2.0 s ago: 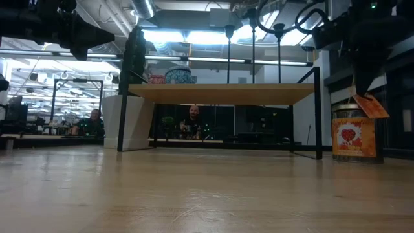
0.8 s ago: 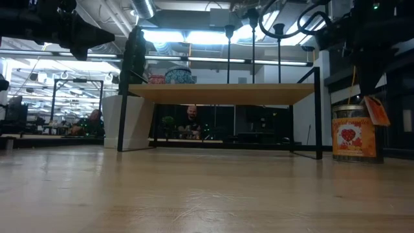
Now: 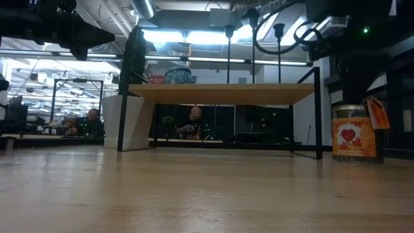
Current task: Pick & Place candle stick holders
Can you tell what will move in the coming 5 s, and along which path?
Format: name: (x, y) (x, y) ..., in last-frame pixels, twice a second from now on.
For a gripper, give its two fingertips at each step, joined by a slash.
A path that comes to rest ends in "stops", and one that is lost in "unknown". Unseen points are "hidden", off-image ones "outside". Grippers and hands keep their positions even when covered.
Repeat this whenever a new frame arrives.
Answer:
orange heart-label candle jar: (357, 133) (356, 134) (349, 135) (336, 134) (324, 133) (314, 133) (314, 133) (312, 133) (303, 133) (291, 128) (283, 114)
robot's right gripper: (347, 106)/(346, 104) (348, 116)/(347, 113) (339, 113)/(339, 113) (321, 102)/(318, 106) (288, 60)/(285, 69) (297, 41)/(293, 55) (309, 76)/(304, 86) (313, 92)/(308, 98) (302, 109)/(299, 110) (293, 106)/(293, 106) (282, 86)/(282, 86)

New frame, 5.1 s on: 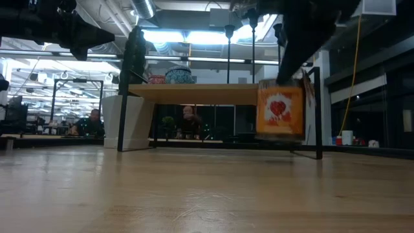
orange heart-label candle jar: (281, 111) (271, 62) (273, 43) (276, 50) (275, 58) (275, 62) (275, 64) stops
robot's right gripper: (279, 79)/(279, 79) (270, 26)/(270, 26) (273, 16)/(273, 16) (278, 21)/(278, 21) (276, 40)/(276, 40) (274, 40)/(274, 40) (274, 42)/(274, 43) (271, 43)/(271, 44) (249, 33)/(249, 35) (233, 22)/(234, 24) (231, 21)/(233, 23)

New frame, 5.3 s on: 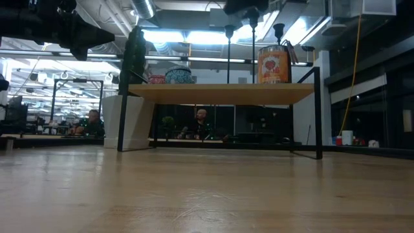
robot's right gripper: (226, 9)/(227, 12) outside outside outside outside outside outside outside outside outside outside

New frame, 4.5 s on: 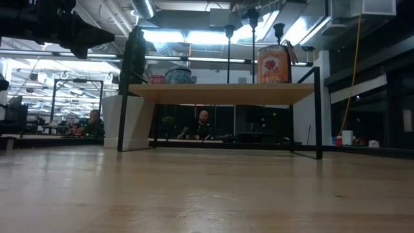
gray floral candle jar with orange tag: hidden hidden hidden hidden hidden hidden hidden hidden hidden (5, 121) (35, 124)
robot's left gripper: (114, 38)/(114, 38) (114, 38)/(114, 37) (113, 34)/(113, 33) (113, 30)/(111, 27) (103, 43)/(94, 35) (26, 29)/outside outside outside outside outside (8, 96)/(8, 96)

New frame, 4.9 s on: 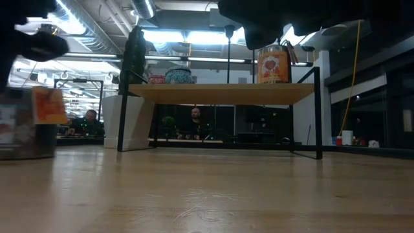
gray floral candle jar with orange tag: (23, 124) (83, 126) (98, 126) (110, 127) (117, 127) (125, 127) (124, 127) (122, 127) (123, 127) (132, 128) (147, 124)
robot's left gripper: outside (58, 100)/(57, 100) (82, 100)/(82, 100) (84, 100)/(83, 100) (97, 97)/(96, 97) (103, 97)/(102, 97) (104, 98)/(100, 98) (102, 97)/(96, 97) (106, 97)/(94, 98) (112, 100)/(111, 101) (125, 100)/(125, 100)
robot's right gripper: outside outside outside outside outside outside/(300, 3) (327, 4)/(319, 8) (331, 6)/(325, 9) (333, 13)/(326, 16) stops

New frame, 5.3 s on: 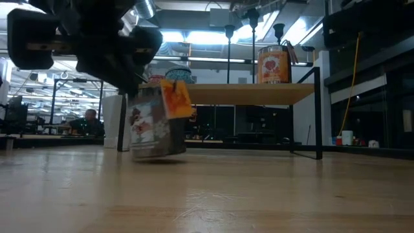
gray floral candle jar with orange tag: (157, 122) (184, 76) (211, 31) (228, 42) (236, 58) (235, 64) stops
robot's left gripper: (136, 92)/(136, 92) (159, 59)/(158, 59) outside (228, 5)/(228, 5) (235, 37)/(235, 37) (232, 44)/(232, 44) (232, 43)/(232, 43) (231, 37)/(231, 37) (193, 8)/(193, 8) (147, 15)/(146, 15) (115, 30)/(115, 30)

